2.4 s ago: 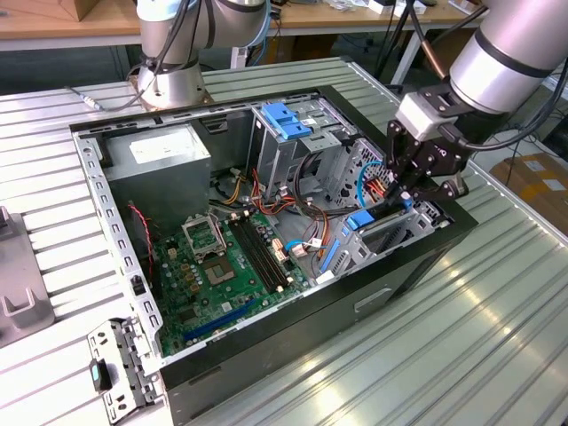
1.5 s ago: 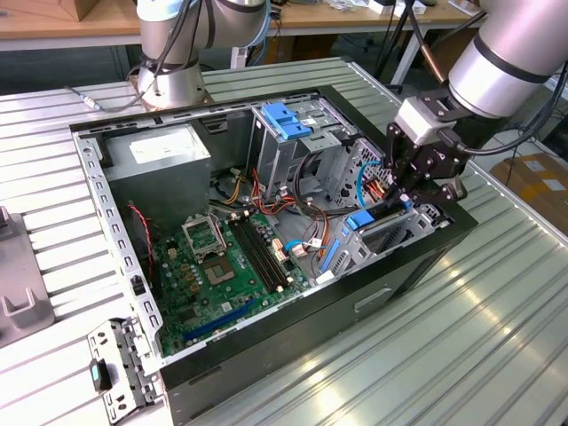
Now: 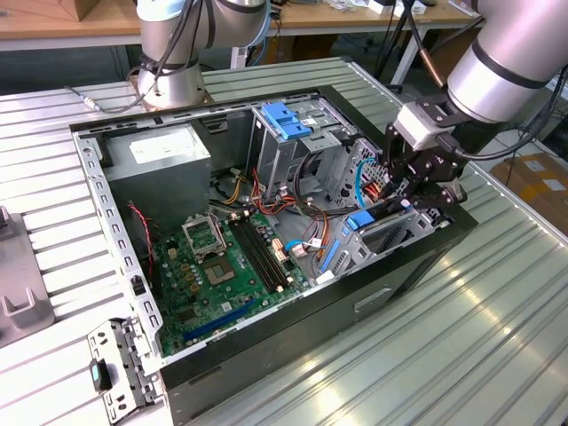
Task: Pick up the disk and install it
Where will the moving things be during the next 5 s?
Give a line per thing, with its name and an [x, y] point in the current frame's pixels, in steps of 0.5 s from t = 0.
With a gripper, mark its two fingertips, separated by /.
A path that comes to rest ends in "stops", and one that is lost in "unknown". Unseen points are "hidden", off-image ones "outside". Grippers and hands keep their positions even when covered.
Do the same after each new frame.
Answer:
gripper: [388, 197]/[397, 208] [392, 189]/[401, 201] [396, 188]/[401, 195] [403, 189]/[403, 190] [407, 187]/[407, 188] [412, 185]/[412, 185] [417, 182]/[417, 182] stops

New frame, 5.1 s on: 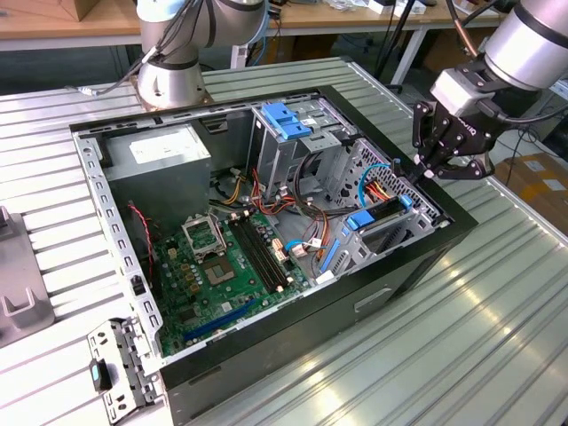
gripper: [417, 178]/[417, 178] [413, 171]/[413, 171] [410, 168]/[410, 168] [404, 162]/[415, 175] [401, 156]/[420, 180] [401, 155]/[420, 179] [400, 153]/[420, 177] [396, 154]/[416, 178] [391, 156]/[410, 180] stops

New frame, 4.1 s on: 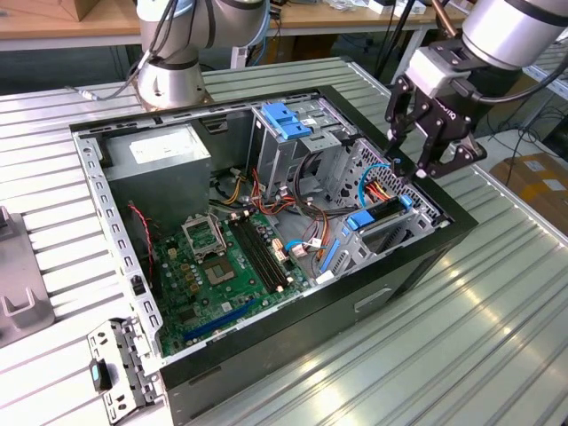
gripper: [390, 156]/[409, 181] [389, 157]/[409, 181] [390, 159]/[406, 179] [394, 165]/[401, 174] [394, 165]/[401, 175] [391, 161]/[404, 178] [392, 159]/[406, 176] [392, 158]/[406, 176] [397, 165]/[401, 170] stops

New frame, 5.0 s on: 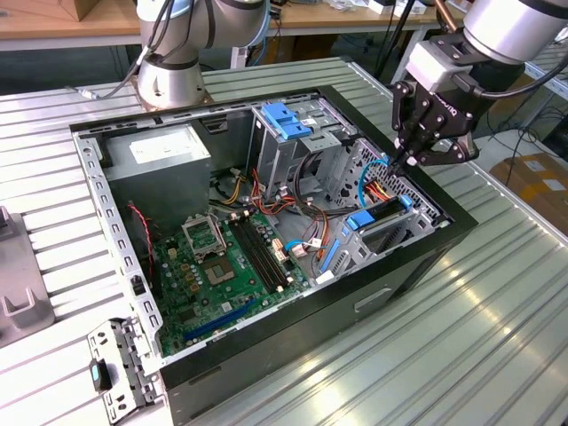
blue SATA cable: [368, 176] [368, 178] [367, 181] [367, 183] [366, 186] stops
gripper: [398, 166]/[401, 170] [399, 172]/[402, 176] [396, 178]/[399, 182] [395, 187]/[398, 191] [392, 193]/[395, 197] [389, 195]/[392, 198] [389, 194]/[392, 199] [388, 193]/[394, 201] [386, 190]/[395, 203] [382, 192]/[392, 205] [381, 192]/[391, 205]

